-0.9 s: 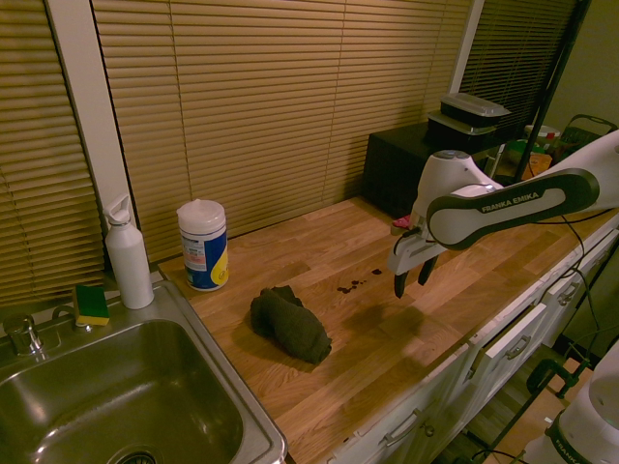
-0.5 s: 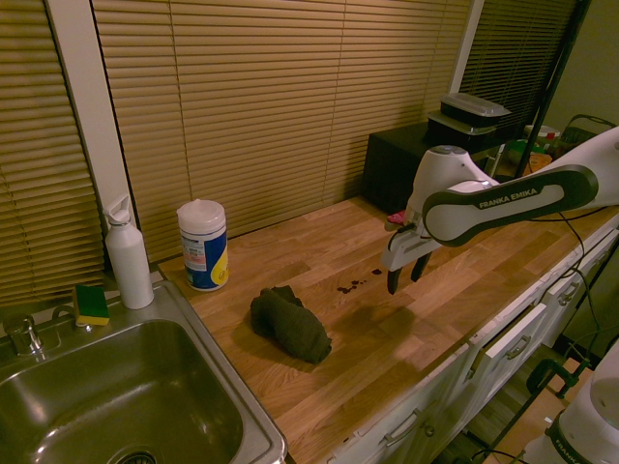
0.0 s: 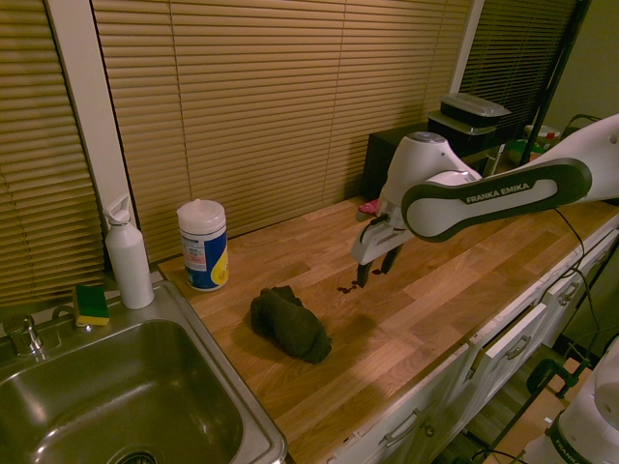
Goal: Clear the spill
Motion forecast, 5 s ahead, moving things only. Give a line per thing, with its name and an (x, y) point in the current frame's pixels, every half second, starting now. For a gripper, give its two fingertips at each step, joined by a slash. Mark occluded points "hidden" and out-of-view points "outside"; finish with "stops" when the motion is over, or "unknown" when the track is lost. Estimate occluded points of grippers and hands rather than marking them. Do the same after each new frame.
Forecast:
dark green towel: (290, 325) (290, 325) (290, 325) (290, 325) (290, 325) (295, 322) (303, 315) (332, 297) (353, 284) (377, 272) (394, 265)
gripper: (385, 269)/(362, 282) (344, 280)/(319, 295) (312, 294)/(286, 312) (297, 304)/(271, 323) (297, 307)/(274, 322) (296, 304)/(281, 314) (301, 299)/(296, 302) (334, 281)/(330, 284) (355, 272)/(351, 274) (382, 262)/(377, 263) (404, 255)/(400, 256)

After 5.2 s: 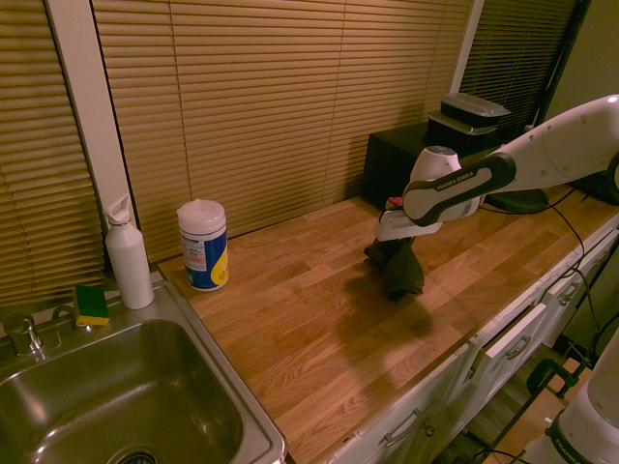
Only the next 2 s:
dark green towel: (398, 264) (364, 287) (337, 302) (310, 318) (290, 336)
gripper: (400, 257)/(396, 258) (363, 275)/(359, 276) (331, 292)/(327, 294) (302, 308)/(297, 310) (281, 322)/(276, 325)

